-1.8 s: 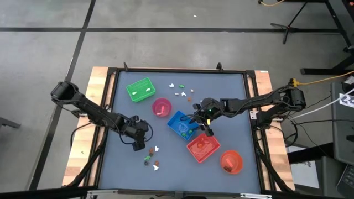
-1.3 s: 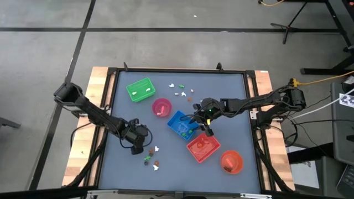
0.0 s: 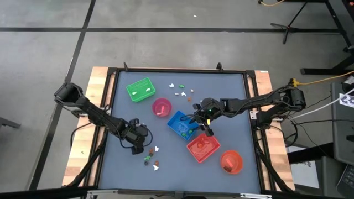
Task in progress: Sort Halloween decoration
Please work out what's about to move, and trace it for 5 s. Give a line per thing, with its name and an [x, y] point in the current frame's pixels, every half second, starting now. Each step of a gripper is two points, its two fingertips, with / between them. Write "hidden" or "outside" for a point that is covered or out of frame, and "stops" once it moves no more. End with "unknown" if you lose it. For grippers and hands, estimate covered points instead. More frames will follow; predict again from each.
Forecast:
small beige skull: hidden hidden hidden hidden hidden hidden hidden [159, 121] [162, 106] [161, 104] hidden
robot's left gripper: [144, 136]/[144, 140] [144, 136]/[144, 140] [144, 136]/[144, 140] [144, 136]/[144, 140] [144, 137]/[144, 139] [144, 138]/[144, 139] [149, 137]/[149, 138] [158, 121]/[159, 122] [161, 107]/[162, 108] stops

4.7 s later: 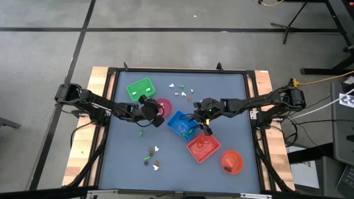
robot's right gripper: [191, 128]/[189, 122] [191, 128]/[189, 122] [194, 116]/[194, 109] [203, 115]/[203, 109] [203, 116]/[203, 111] [202, 117]/[202, 111] [202, 117]/[202, 111] [202, 116]/[202, 112] [202, 116]/[202, 113] [202, 116]/[202, 113] [204, 127]/[204, 125]

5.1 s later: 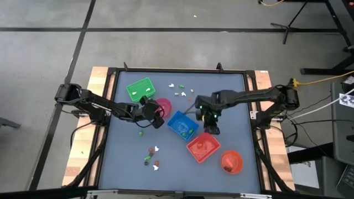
robot's left gripper: [161, 106]/[163, 110] [161, 106]/[163, 110] [161, 106]/[163, 110] [161, 106]/[163, 110] [161, 106]/[163, 110] [161, 106]/[164, 110] [171, 113]/[172, 118] [167, 127]/[167, 132] [153, 134]/[154, 138] [143, 139]/[144, 143] [138, 136]/[141, 139]
robot's right gripper: [205, 132]/[205, 129] [209, 144]/[208, 141] [209, 144]/[208, 140] [209, 144]/[207, 139] stops

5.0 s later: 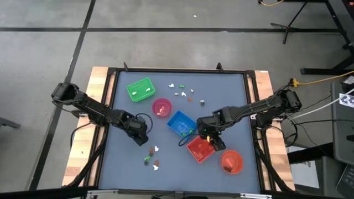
small green figurine: hidden hidden hidden hidden hidden hidden hidden hidden hidden [167, 98] [173, 113]
robot's left gripper: [138, 136]/[141, 139] [139, 132]/[142, 135] [140, 132]/[143, 135] [140, 133]/[141, 135] [142, 134]/[142, 135] [155, 133]/[156, 134] [160, 117]/[161, 118] [158, 101]/[159, 102] [157, 95]/[157, 96] [163, 96]/[164, 97] [173, 113]/[173, 114]

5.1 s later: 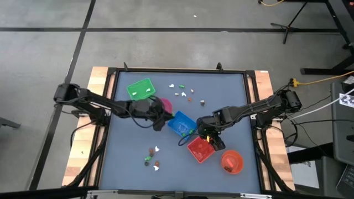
small green figurine: [174, 117] [176, 122] [178, 127] stops
robot's left gripper: [174, 116]/[174, 117] [175, 122]/[176, 123] stops
robot's right gripper: [209, 144]/[206, 136] [211, 137]/[208, 130] [207, 121]/[206, 114] [206, 114]/[206, 107] [203, 112]/[203, 105] [201, 107]/[203, 100] [200, 103]/[205, 98] [201, 106]/[206, 101] [201, 105]/[204, 101] [202, 105]/[204, 103] [202, 108]/[203, 106]

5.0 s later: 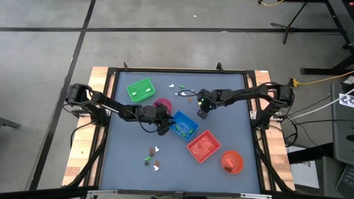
robot's left gripper: [175, 119]/[176, 123] [175, 118]/[176, 122] [175, 118]/[176, 122] [175, 118]/[176, 122] [175, 118]/[176, 122] [175, 118]/[176, 122] [175, 118]/[176, 122] [175, 118]/[175, 123] [172, 127]/[171, 133] [163, 149]/[160, 154] [162, 151]/[159, 156]
robot's right gripper: [202, 108]/[203, 106] [205, 114]/[207, 111] [209, 133]/[210, 131] [219, 153]/[219, 150] [229, 164]/[229, 162] [230, 166]/[230, 162] [230, 167]/[229, 161] [223, 161]/[223, 154] [221, 158]/[220, 151] stops

